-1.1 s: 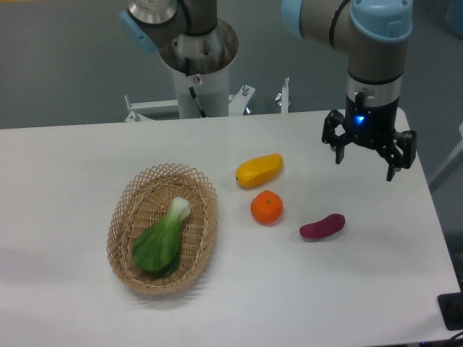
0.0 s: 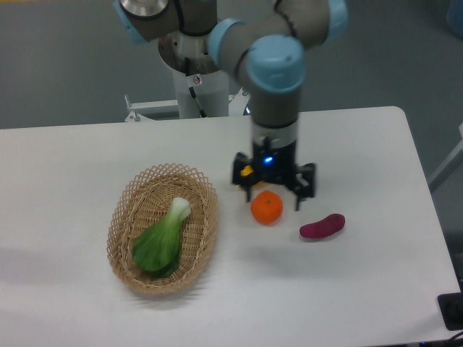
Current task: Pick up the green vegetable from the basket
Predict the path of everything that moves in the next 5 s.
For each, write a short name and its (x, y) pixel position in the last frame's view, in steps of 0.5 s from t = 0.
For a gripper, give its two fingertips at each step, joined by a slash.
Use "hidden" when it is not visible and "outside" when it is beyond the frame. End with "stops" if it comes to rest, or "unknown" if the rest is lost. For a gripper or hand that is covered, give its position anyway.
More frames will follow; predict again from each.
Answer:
green bok choy: (161, 241) (161, 241) (161, 241) (161, 241) (161, 241) (158, 243) (162, 248) (197, 252) (264, 251) (337, 221) (357, 213)
gripper: (297, 206)/(252, 198) (219, 213)/(180, 202) (193, 214)/(159, 198) (194, 217)/(163, 199) (191, 220)/(160, 203) (181, 217)/(171, 212) (181, 222)/(173, 217) (211, 225)/(201, 221) (278, 219)/(265, 216) (356, 191)/(344, 187) (374, 186)/(362, 182)

